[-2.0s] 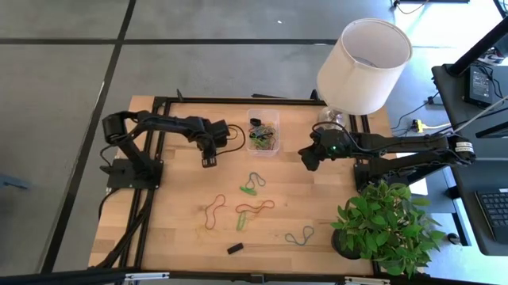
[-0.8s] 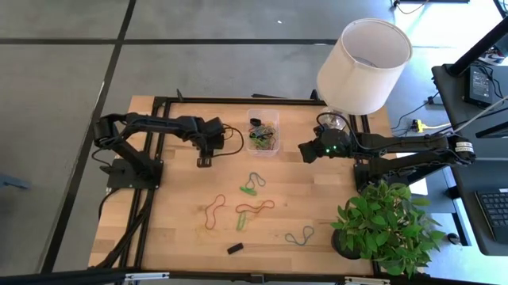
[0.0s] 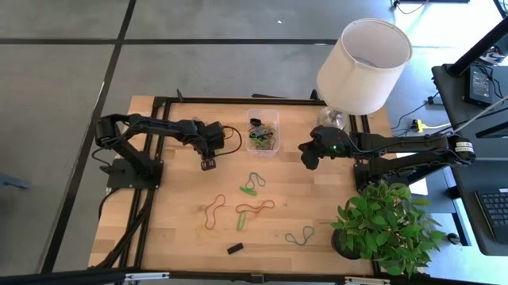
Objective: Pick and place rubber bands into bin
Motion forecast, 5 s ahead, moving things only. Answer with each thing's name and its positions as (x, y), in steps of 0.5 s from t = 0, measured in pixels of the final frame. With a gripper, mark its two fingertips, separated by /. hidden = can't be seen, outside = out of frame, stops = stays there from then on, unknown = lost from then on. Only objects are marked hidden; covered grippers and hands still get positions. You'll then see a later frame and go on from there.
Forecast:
robot's left gripper: (213, 155)/(213, 156) (225, 153)/(225, 153) (261, 120)/(261, 120) (271, 126)/(271, 126) (272, 125)/(274, 128) (263, 122)/(265, 125) (244, 135)/(244, 135) (216, 157)/(216, 157) (204, 171)/(204, 171) stops
robot's right gripper: (298, 148)/(299, 147) (298, 153)/(299, 151) (298, 153)/(299, 151) (298, 153)/(299, 151) (300, 156)/(301, 154) (299, 155)/(300, 153) (293, 157)/(293, 157) (269, 174)/(269, 173) (271, 198)/(272, 193) (272, 202)/(273, 197) (270, 205)/(271, 202)

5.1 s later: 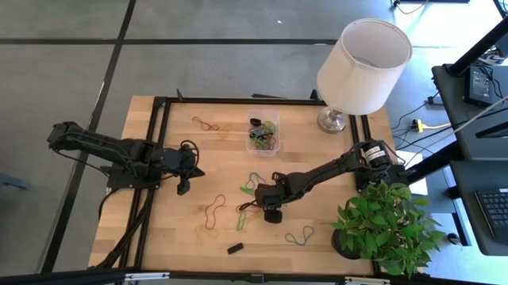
long red rubber band: (256, 207) (262, 184) (264, 136) (260, 131) (261, 135) stops
robot's left gripper: (204, 175)/(204, 175) (207, 172)/(207, 172) (209, 165)/(209, 166) (210, 163)/(210, 163) (210, 162)/(210, 162) (210, 165)/(210, 165) (211, 187)/(211, 187) (217, 208)/(217, 208) (204, 225)/(205, 228) (198, 226)/(201, 232) (196, 224)/(196, 224)
robot's right gripper: (271, 204)/(271, 203) (261, 186)/(261, 186) (258, 137)/(258, 137) (263, 122)/(263, 122) (261, 133)/(263, 130) (264, 134)/(268, 128) (275, 156)/(277, 152) (291, 177)/(293, 173) (302, 179)/(303, 174) stops

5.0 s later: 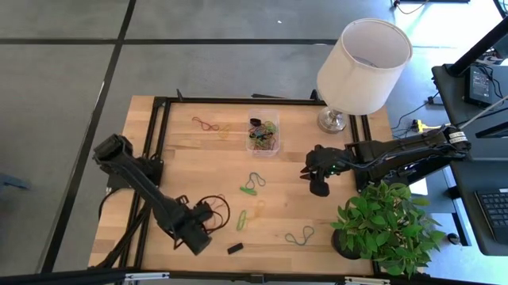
robot's left gripper: (196, 224)/(196, 224) (207, 223)/(208, 228) (199, 222)/(199, 230) (202, 242)/(202, 243) (218, 215)/(218, 216) (248, 143)/(248, 143) (265, 127)/(265, 127) (265, 124)/(264, 129) (243, 132)/(244, 137) (213, 163)/(214, 165) (199, 177)/(200, 179)
robot's right gripper: (300, 178)/(301, 173) (297, 175)/(297, 170) (295, 169)/(296, 165) (295, 167)/(296, 163) (294, 167)/(295, 162) (294, 167)/(295, 163) (293, 166)/(296, 162) (295, 164)/(297, 160) (297, 171)/(298, 166) (292, 177)/(293, 172) (284, 211)/(282, 205)

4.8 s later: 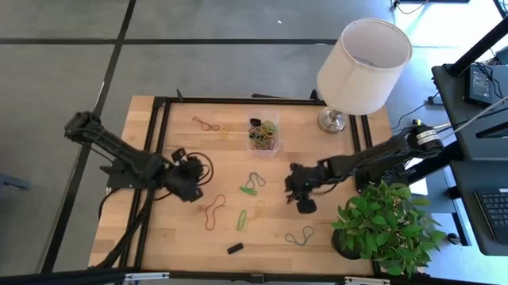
blue rubber band: (300, 236) (300, 236) hidden hidden hidden hidden hidden (256, 132) (257, 135) (258, 138) (260, 139)
robot's left gripper: (203, 171)/(204, 173) (194, 185)/(195, 186) (195, 184)/(196, 185) (195, 183)/(196, 184) (195, 183)/(196, 184) (196, 183)/(196, 184) (196, 181)/(196, 182) (193, 164)/(193, 165) (189, 143)/(190, 143) (207, 130)/(207, 130) (209, 119)/(210, 120)
robot's right gripper: (287, 198)/(286, 193) (288, 229)/(286, 224) (294, 237)/(291, 232) (291, 240)/(287, 235) (287, 233)/(287, 233) (260, 202)/(260, 202) (249, 149)/(249, 149) (259, 119)/(259, 119) (259, 129)/(259, 129) (260, 132)/(263, 128) (266, 128)/(270, 123)

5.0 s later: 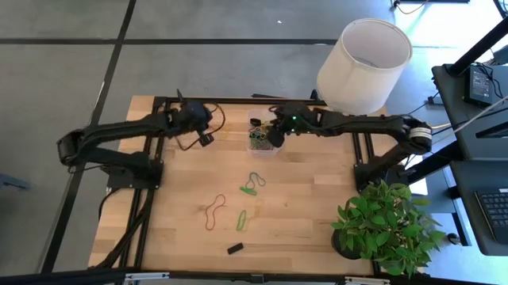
twisted red rubber band: (206, 124) (206, 124) (206, 124) (209, 124) (224, 123) (239, 123) (255, 125) (264, 133) stops
robot's left gripper: (209, 119)/(210, 120) (199, 113)/(202, 117) (194, 117)/(200, 122) (197, 124)/(199, 126) (198, 126)/(198, 126) (219, 133)/(219, 133) (253, 117)/(253, 117) (261, 126)/(262, 128) (257, 123)/(259, 130) (236, 135)/(237, 139) (214, 168)/(214, 168)
robot's right gripper: (266, 128)/(270, 123) (267, 125)/(271, 121) (267, 125)/(271, 121) (268, 123)/(273, 119) (274, 134)/(279, 130) (286, 154)/(286, 154) (302, 157)/(302, 157) (308, 171)/(308, 171) (304, 170)/(304, 170) (291, 170)/(291, 169) (268, 196)/(268, 196)

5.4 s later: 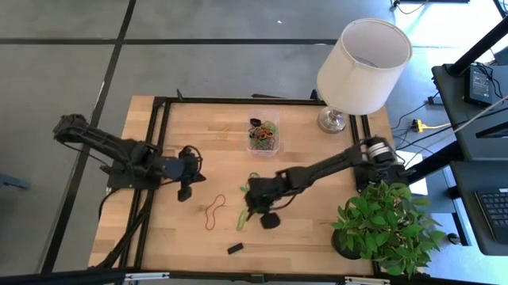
light green rubber band: (241, 220) (241, 219) (240, 218) (240, 218) (240, 218) (240, 218) (239, 217) (235, 202) (239, 162) (255, 135) (258, 137)
robot's left gripper: (206, 179)/(206, 179) (202, 189)/(202, 189) (203, 185)/(203, 185) (205, 178)/(205, 178) (206, 174)/(206, 174) (206, 174)/(206, 174) (205, 177)/(205, 177) (205, 176)/(205, 177) (206, 170)/(206, 170) (207, 156)/(208, 156) (219, 160)/(219, 160)
robot's right gripper: (249, 213)/(249, 212) (242, 219)/(241, 213) (244, 212)/(244, 211) (240, 202)/(240, 202) (249, 203)/(248, 200) (243, 213)/(241, 205) (244, 213)/(244, 208) (235, 203)/(235, 202) (243, 150)/(243, 150) (263, 133)/(263, 133) (264, 133)/(266, 126)

